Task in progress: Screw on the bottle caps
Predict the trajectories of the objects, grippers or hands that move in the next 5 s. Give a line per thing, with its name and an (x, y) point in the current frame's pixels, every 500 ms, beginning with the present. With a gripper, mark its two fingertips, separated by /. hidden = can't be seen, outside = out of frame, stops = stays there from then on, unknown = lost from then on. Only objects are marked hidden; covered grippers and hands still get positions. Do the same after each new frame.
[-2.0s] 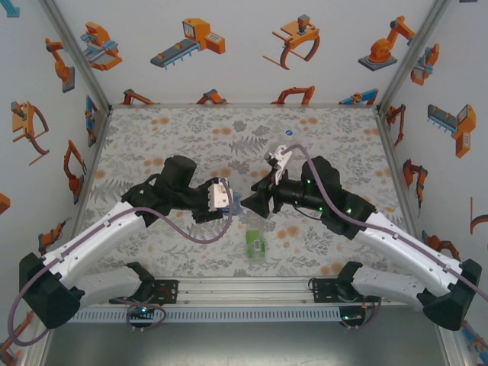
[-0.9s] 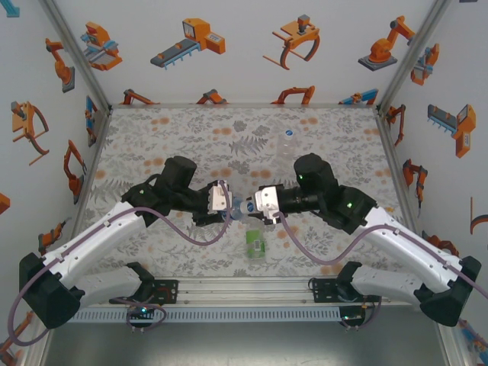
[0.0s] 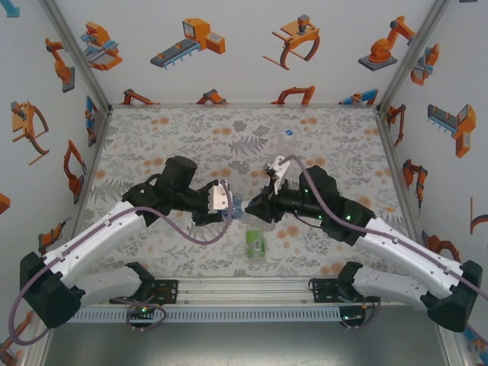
blue-label bottle: (229, 207) (227, 204) (228, 205) (231, 208) (232, 209) (231, 210) (230, 207) (228, 205) (228, 204) (232, 201) (246, 174)
blue and white cap: (247, 206) (246, 201) (247, 203) (250, 206) (251, 208) (250, 209) (249, 205) (246, 202) (245, 201) (245, 197) (255, 168)
robot's left gripper: (232, 201)/(231, 218) (229, 197)/(229, 214) (230, 197)/(231, 214) (234, 201)/(233, 219) (234, 202)/(233, 219) (233, 204)/(232, 221) (232, 200)/(231, 217) (229, 198)/(230, 214) (230, 196)/(231, 213) (230, 187)/(232, 216) (228, 178)/(232, 209)
robot's right gripper: (245, 196)/(250, 190) (254, 186)/(259, 190) (252, 182)/(261, 184) (250, 210)/(254, 192) (247, 215)/(247, 201) (246, 206)/(248, 198) (255, 190)/(260, 190) (252, 189)/(259, 193) (249, 186)/(256, 190) (250, 184)/(256, 187) (256, 153)/(264, 153)

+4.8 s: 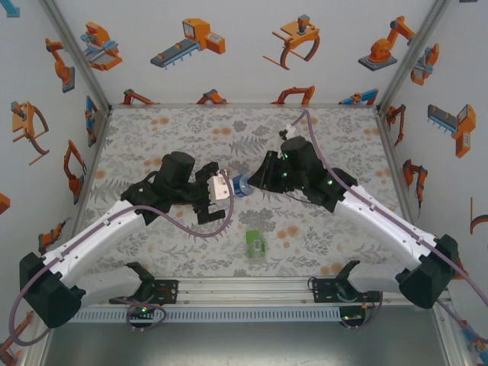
blue-label bottle: (241, 185) (255, 156) (262, 147) (266, 146) stops
blue and white cap: (251, 181) (261, 149) (263, 139) (267, 136) stops
robot's left gripper: (228, 180)/(232, 211) (227, 178)/(232, 208) (227, 178)/(232, 208) (227, 178)/(232, 209) (224, 172)/(233, 200) (226, 160)/(243, 180) (234, 181)/(260, 188) (240, 212)/(269, 214) (240, 232)/(268, 229) (245, 236)/(267, 234) (247, 241)/(266, 239)
robot's right gripper: (254, 168)/(261, 170) (256, 136)/(265, 135) (256, 127)/(264, 124) (258, 131)/(268, 127) (255, 129)/(271, 123) (267, 130)/(291, 123) (282, 156)/(311, 150) (299, 174)/(329, 169) (307, 179)/(337, 175) stops

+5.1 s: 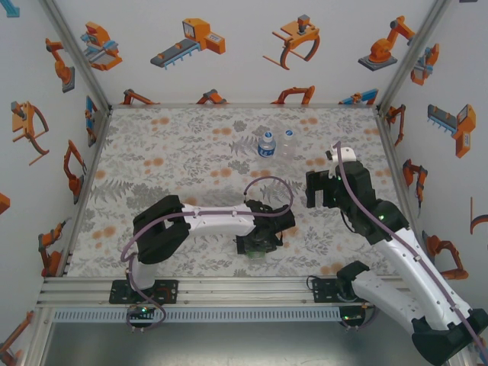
green-label bottle: (255, 242) (256, 241) (252, 224) (245, 190) (222, 191) (217, 189) (213, 188) (206, 189) (201, 189) stops
robot's left gripper: (248, 241)/(265, 239) (250, 241)/(264, 239) (249, 220)/(264, 222) (240, 185)/(251, 193) (221, 183)/(229, 195) (212, 184)/(221, 197) (210, 183)/(219, 196) (205, 183)/(215, 196) (196, 181)/(207, 194) (193, 179)/(204, 191) (192, 178)/(203, 190)
robot's right gripper: (307, 178)/(338, 174) (308, 178)/(339, 173) (299, 189)/(327, 185) (293, 205)/(317, 203) (290, 222)/(310, 221) (292, 223)/(307, 224) (292, 223)/(303, 223) (290, 223)/(299, 223) (258, 210)/(266, 209) (251, 209)/(262, 207) (250, 207)/(261, 205)

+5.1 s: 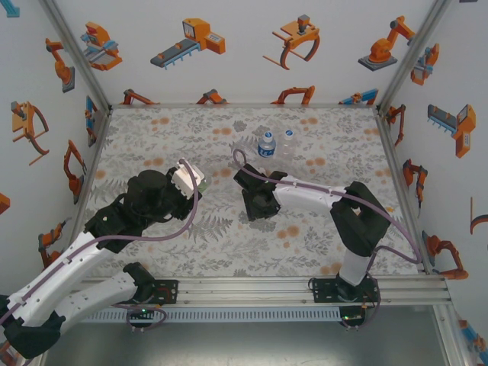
robot's right gripper: (250, 207)/(261, 205) (250, 208)/(260, 206) (250, 209)/(261, 207) (249, 209)/(260, 207) (250, 210)/(261, 208) (249, 208)/(259, 206) (249, 208)/(259, 206) (249, 210)/(259, 208) (250, 210)/(256, 209) (253, 207)/(260, 208) (264, 208)/(274, 210)

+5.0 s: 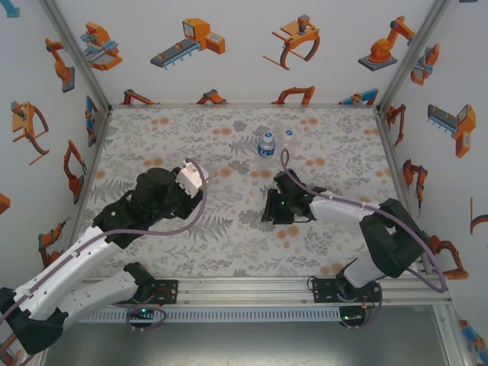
green-label bottle: (198, 188) (198, 188) (198, 188) (198, 188) (198, 188) (202, 191) (205, 195) (209, 200) (215, 210) (221, 220) (224, 226)
robot's left gripper: (193, 179)/(205, 191) (193, 179)/(204, 191) (193, 179)/(204, 190) (193, 179)/(204, 190) (193, 179)/(204, 190) (193, 179)/(204, 190) (195, 180)/(206, 192) (212, 192)/(220, 206) (224, 203)/(227, 219) (229, 215)/(228, 233) (227, 215)/(226, 233)
robot's right gripper: (264, 208)/(274, 210) (253, 205)/(264, 202) (250, 212)/(261, 209) (250, 213)/(259, 211) (248, 212)/(258, 209) (248, 213)/(258, 210) (249, 209)/(257, 207) (249, 186)/(257, 182) (252, 195)/(256, 185) (247, 211)/(247, 198) (247, 217)/(247, 203)

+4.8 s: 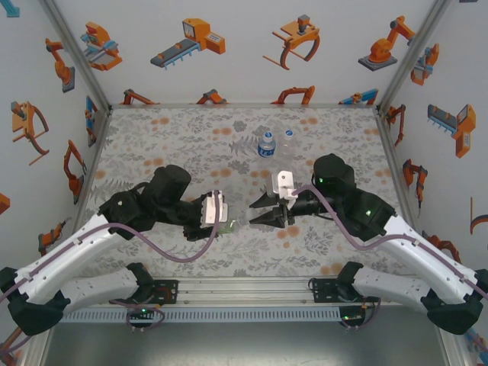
green-label bottle: (224, 226) (224, 226) (225, 227) (224, 227) (222, 226) (219, 226) (220, 214) (226, 217) (228, 222) (229, 226) (228, 226)
clear cap: (251, 214) (250, 216) (248, 218) (247, 219) (244, 218) (242, 218) (240, 208) (246, 210) (248, 214) (251, 219) (250, 218)
robot's left gripper: (227, 215)/(226, 233) (227, 215)/(226, 233) (227, 216)/(226, 234) (228, 219)/(227, 236) (229, 223)/(227, 240) (224, 217)/(224, 234) (225, 208)/(227, 225) (232, 206)/(233, 223) (233, 215)/(232, 233) (234, 220)/(232, 237) (233, 221)/(232, 238)
robot's right gripper: (248, 216)/(247, 203) (247, 218)/(246, 205) (243, 220)/(242, 207) (243, 226)/(240, 213) (246, 233)/(241, 220) (238, 210)/(240, 202) (248, 193)/(253, 197) (249, 185)/(261, 183) (250, 222)/(250, 200) (252, 230)/(248, 212) (248, 227)/(246, 214)

